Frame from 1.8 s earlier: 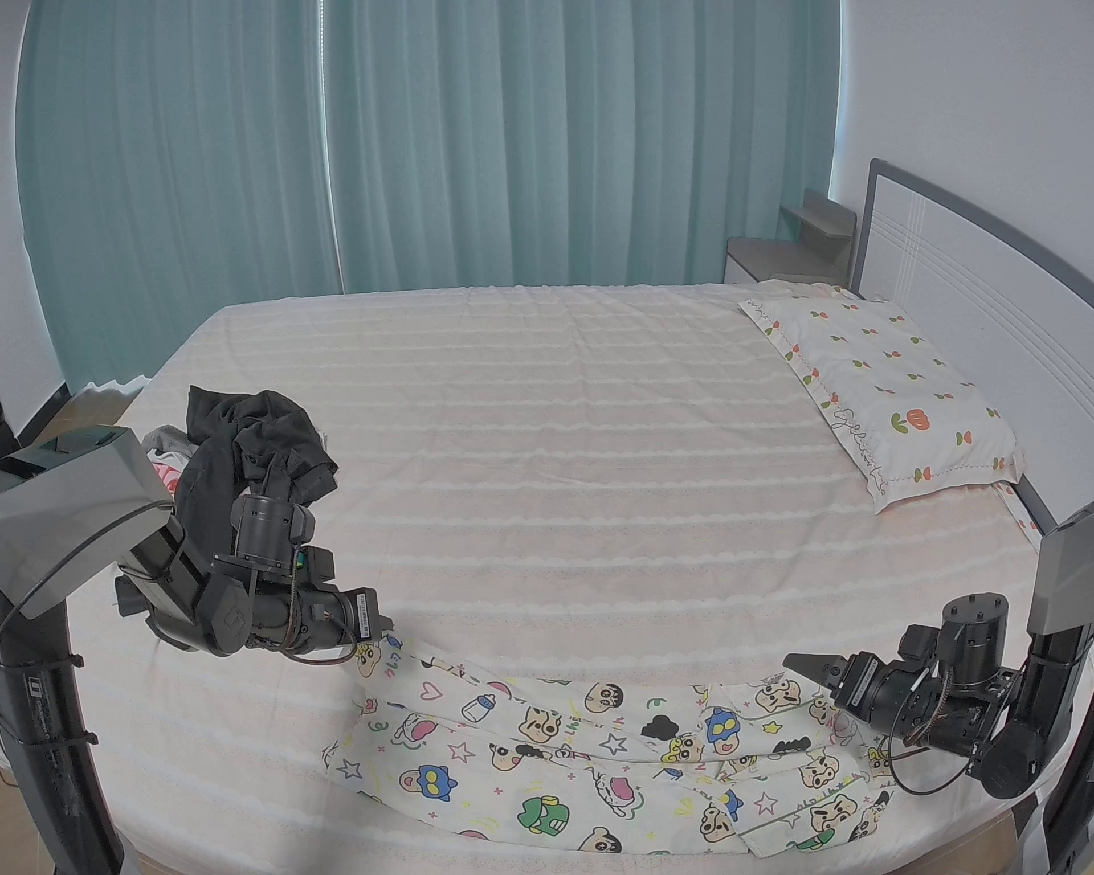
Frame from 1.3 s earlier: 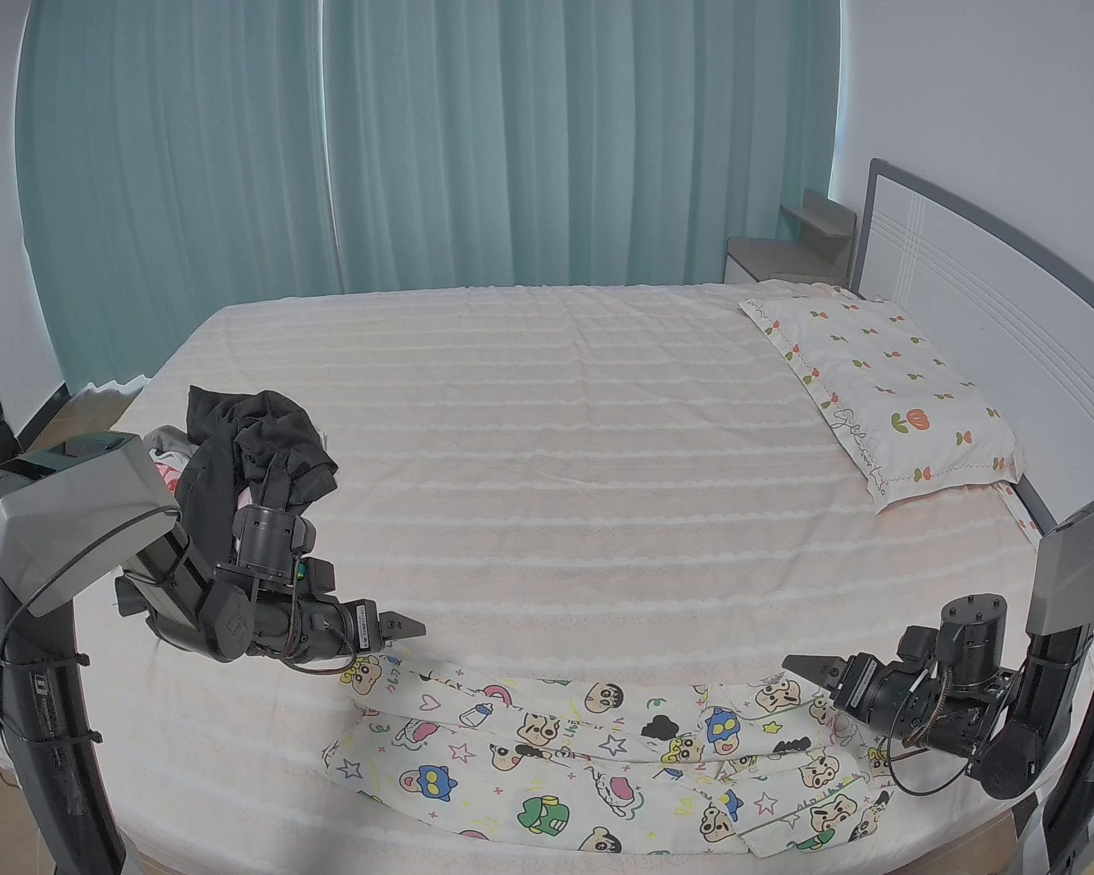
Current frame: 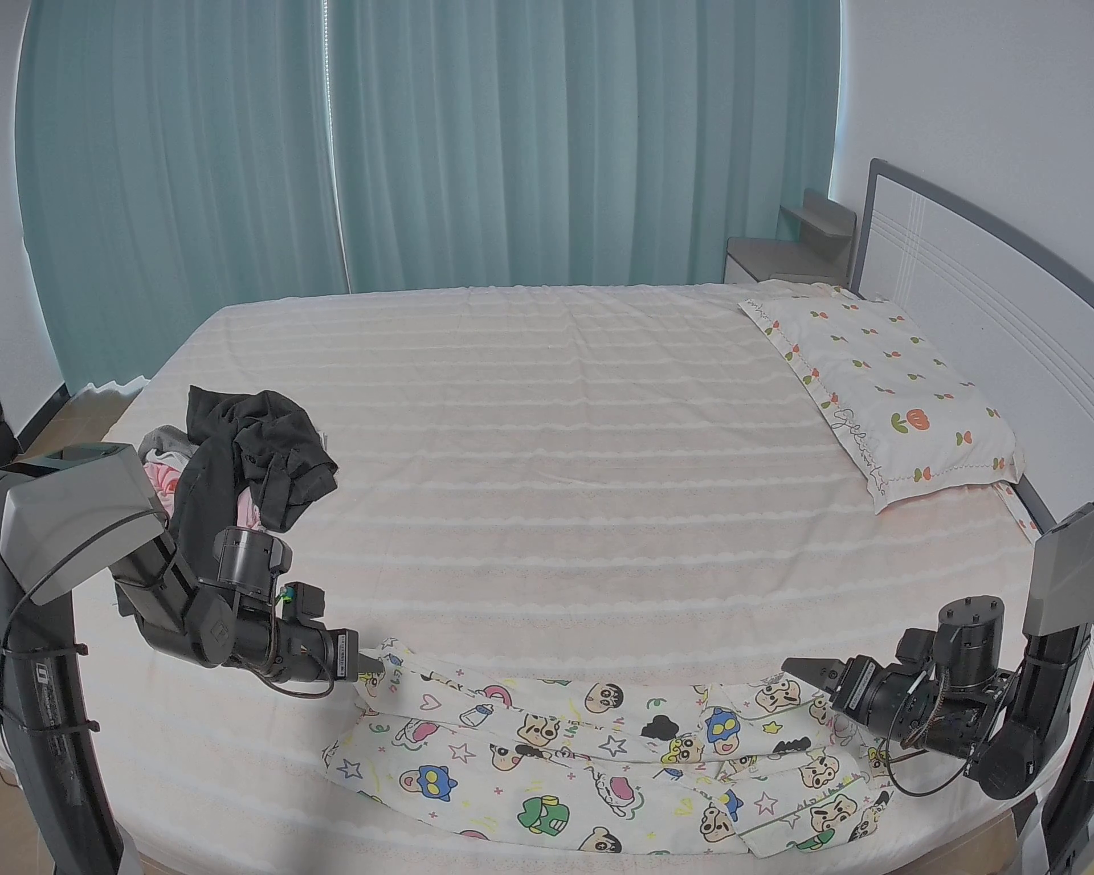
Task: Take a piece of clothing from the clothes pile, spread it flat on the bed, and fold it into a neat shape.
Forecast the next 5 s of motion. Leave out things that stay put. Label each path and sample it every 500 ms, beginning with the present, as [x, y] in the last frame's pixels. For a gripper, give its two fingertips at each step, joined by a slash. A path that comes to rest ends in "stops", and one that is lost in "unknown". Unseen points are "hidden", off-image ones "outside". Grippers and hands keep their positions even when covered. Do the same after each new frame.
white cartoon-print garment: [602, 760] [595, 755] [587, 749] [584, 745] [585, 747] [590, 751] [595, 755] stops
robot's left gripper: [376, 667]/[378, 667] [375, 612]/[377, 612] [391, 574]/[393, 573] [403, 552]/[405, 551] [396, 572]/[399, 572] [365, 607]/[367, 606] [346, 658]/[349, 659] [319, 683]/[376, 690] [313, 660]/[360, 635] [311, 641]/[355, 611] [310, 642]/[354, 612]
robot's right gripper: [787, 664]/[833, 696] [787, 664]/[833, 696] [787, 665]/[832, 696] [786, 665]/[832, 697] [786, 665]/[832, 697] [786, 664]/[832, 696] [786, 666]/[832, 697] [785, 667]/[831, 698] [803, 673]/[855, 694] [807, 725]/[863, 735] [781, 719]/[839, 726]

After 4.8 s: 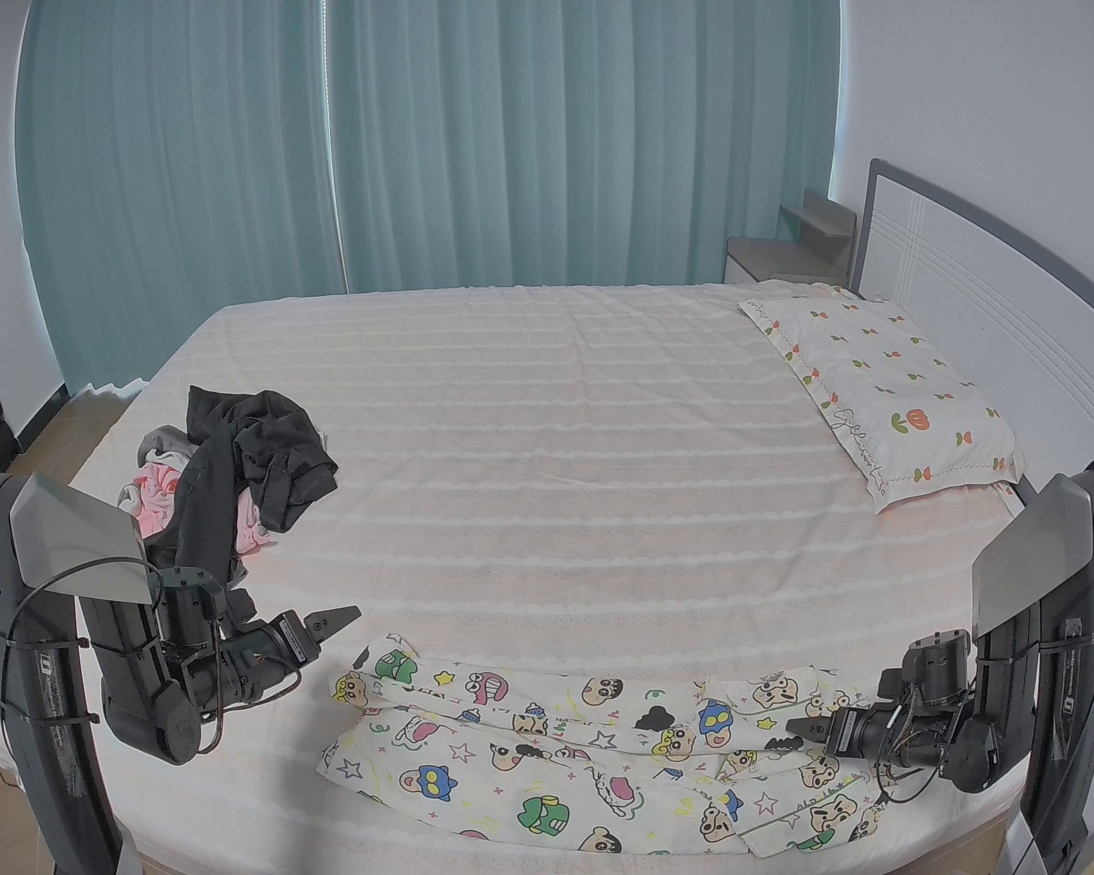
white cartoon-print garment: [598, 757] [598, 757] [600, 757] [607, 759] [615, 762] stops
robot's left gripper: [310, 642]/[354, 612] [309, 641]/[353, 611] [308, 641]/[352, 611] [308, 643]/[353, 613] [308, 643]/[353, 614] [309, 644]/[354, 615] [337, 649]/[389, 624] [358, 669]/[422, 663] [358, 682]/[425, 696] [360, 693]/[427, 719] [376, 695]/[439, 722]
robot's right gripper: [789, 724]/[847, 731] [770, 720]/[828, 725] [799, 717]/[802, 717] [824, 719]/[827, 719] [843, 727]/[846, 727] [848, 734]/[853, 734] [831, 711]/[880, 728] [835, 681]/[876, 711] [843, 681]/[884, 714] stops

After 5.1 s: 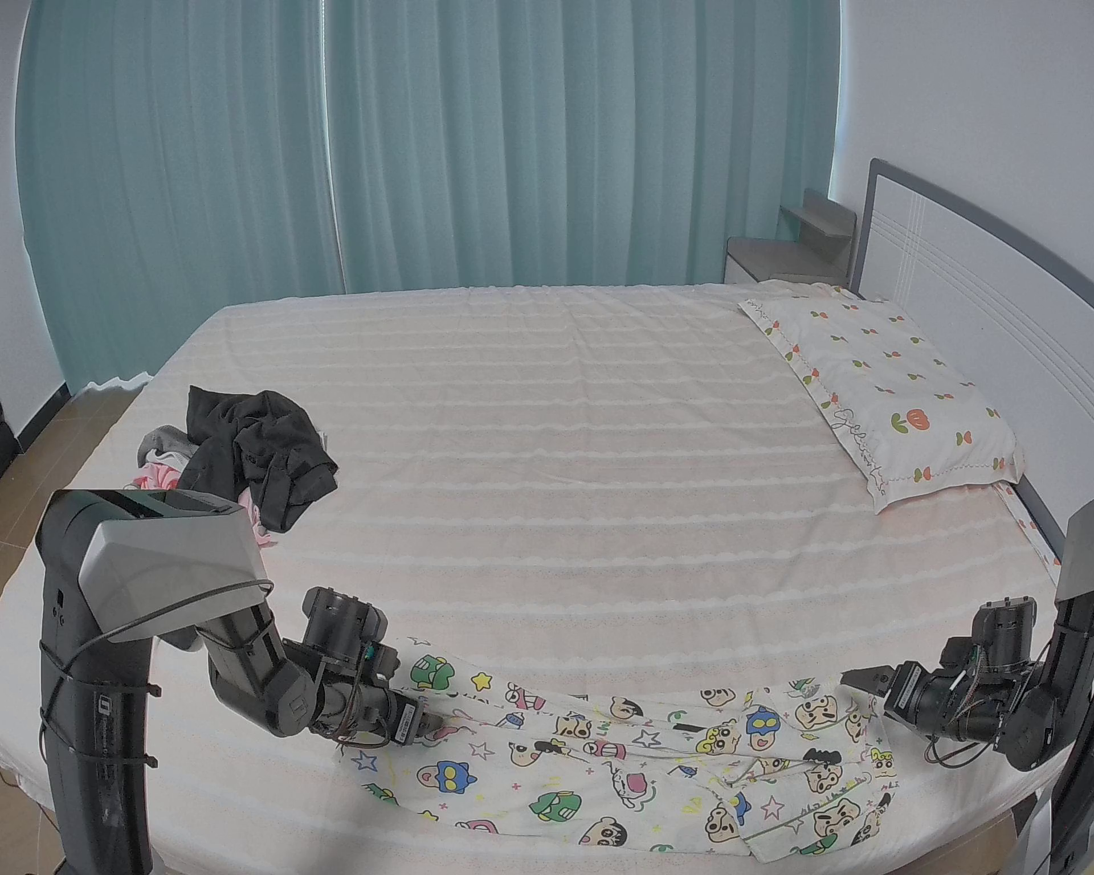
white cartoon-print garment: [622, 766] [617, 766] [581, 754] [509, 736] [437, 719] [452, 717] [466, 715] [487, 717] [497, 723] stops
robot's left gripper: [383, 701]/[431, 721] [400, 722]/[404, 723] [352, 684]/[357, 686] [271, 652]/[276, 653] [181, 611]/[185, 611] [195, 585]/[199, 586] [334, 592]/[339, 593] [496, 627]/[502, 627] [517, 657]/[577, 659] [476, 703]/[577, 702] [461, 722]/[553, 695]

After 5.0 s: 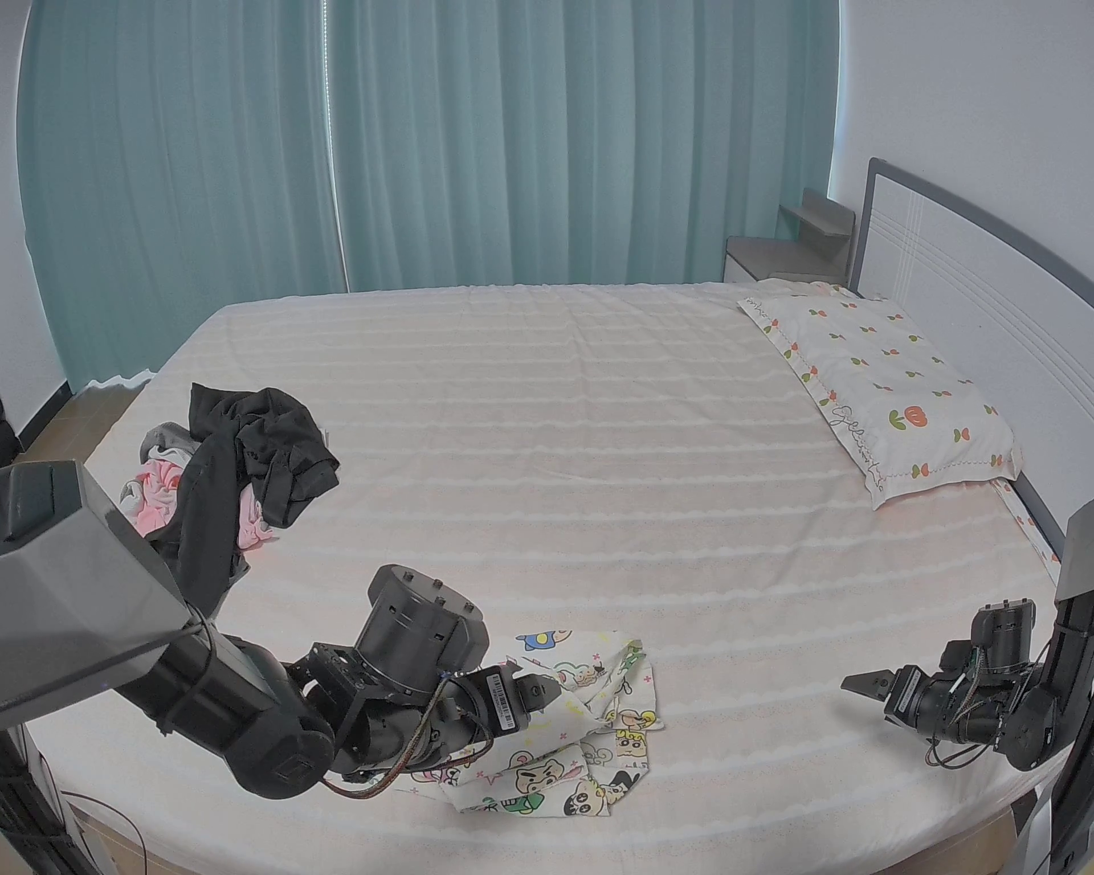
white cartoon-print garment: [504, 720] [504, 697] [551, 697] [598, 697] [605, 708] stops
robot's left gripper: [461, 722]/[553, 695] [465, 721]/[554, 685] [453, 700]/[541, 660] [415, 694]/[499, 648] [403, 686]/[482, 634] [395, 683]/[473, 631] [392, 688]/[470, 637] stops
robot's right gripper: [846, 683]/[889, 715] [844, 684]/[887, 715] [811, 665]/[862, 688] [708, 654]/[777, 668] [614, 648]/[695, 648] [627, 689]/[707, 672] [682, 725]/[764, 702] [704, 760]/[786, 744] [677, 770]/[751, 766] [661, 777]/[737, 766] [707, 767]/[711, 767]

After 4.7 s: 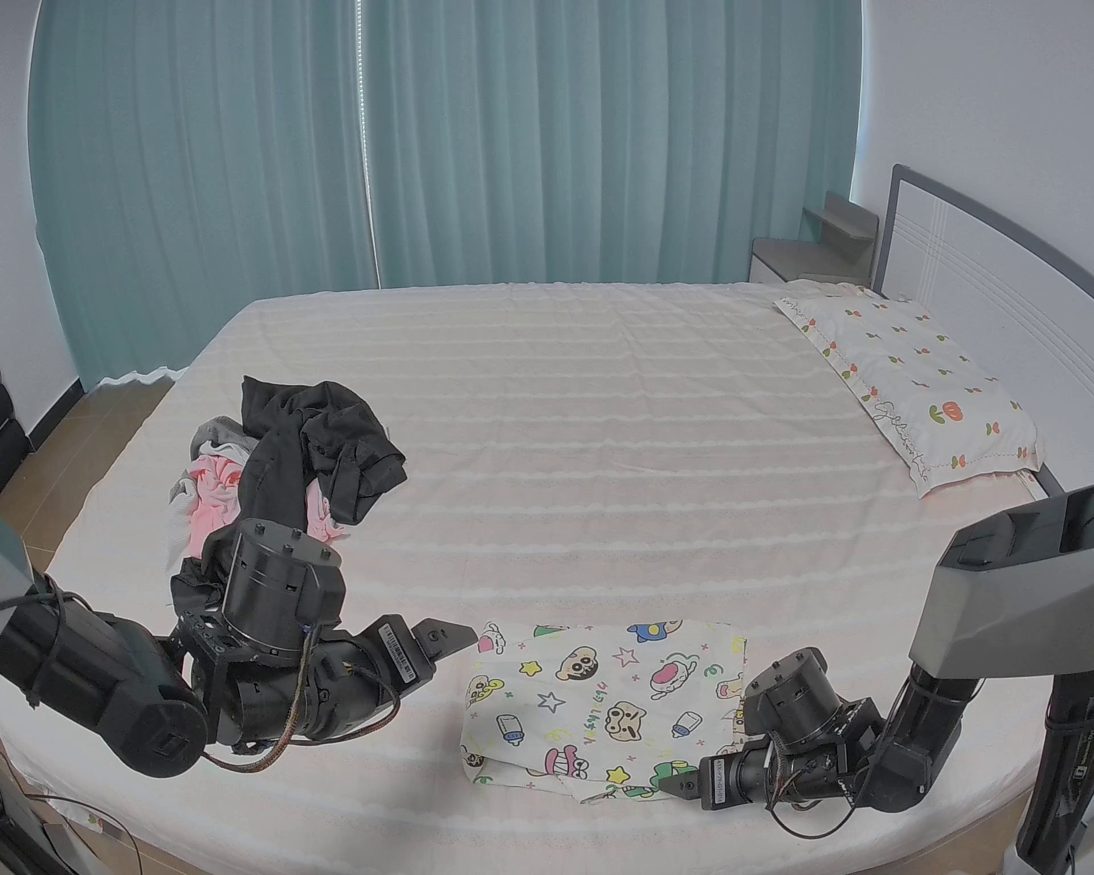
robot's right gripper: [669, 781]/[732, 771] [718, 769]/[722, 769] [743, 781]/[747, 780] [714, 776]/[782, 762] [717, 674]/[787, 681] [690, 645]/[754, 657] [729, 638]/[732, 638] [748, 618]/[750, 619] [760, 615]/[763, 616] [749, 616]/[775, 624] [736, 694]/[799, 703]

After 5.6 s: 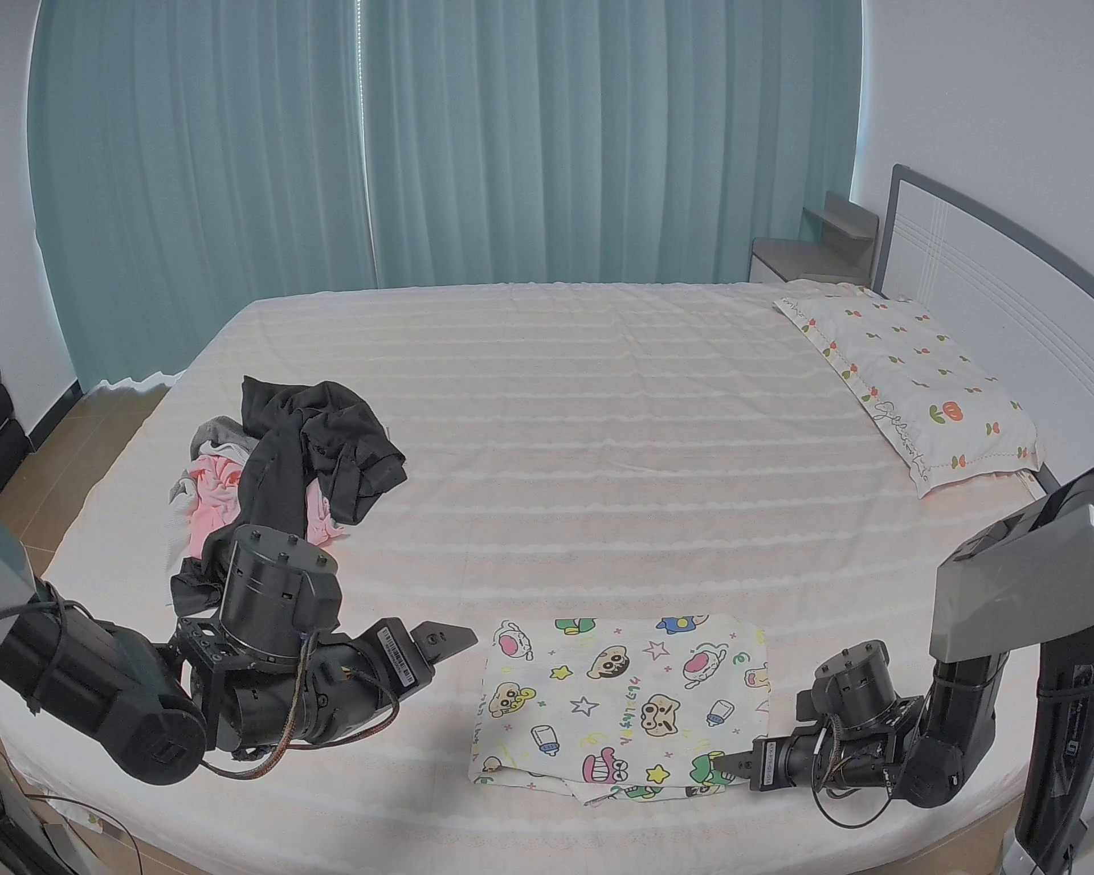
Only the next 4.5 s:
robot's left gripper: [392, 692]/[469, 641] [392, 691]/[469, 641] [396, 681]/[474, 630] [426, 667]/[514, 623] [470, 686]/[552, 671] [461, 692]/[539, 688] [485, 692]/[558, 690] [521, 698]/[528, 698] [515, 693]/[521, 692] [513, 694]/[520, 694]
robot's right gripper: [725, 758]/[764, 754] [759, 776]/[762, 775] [767, 779]/[771, 778] [771, 758]/[805, 754] [729, 724]/[793, 722] [699, 707]/[762, 706] [676, 708]/[740, 704] [705, 705]/[710, 704] stops

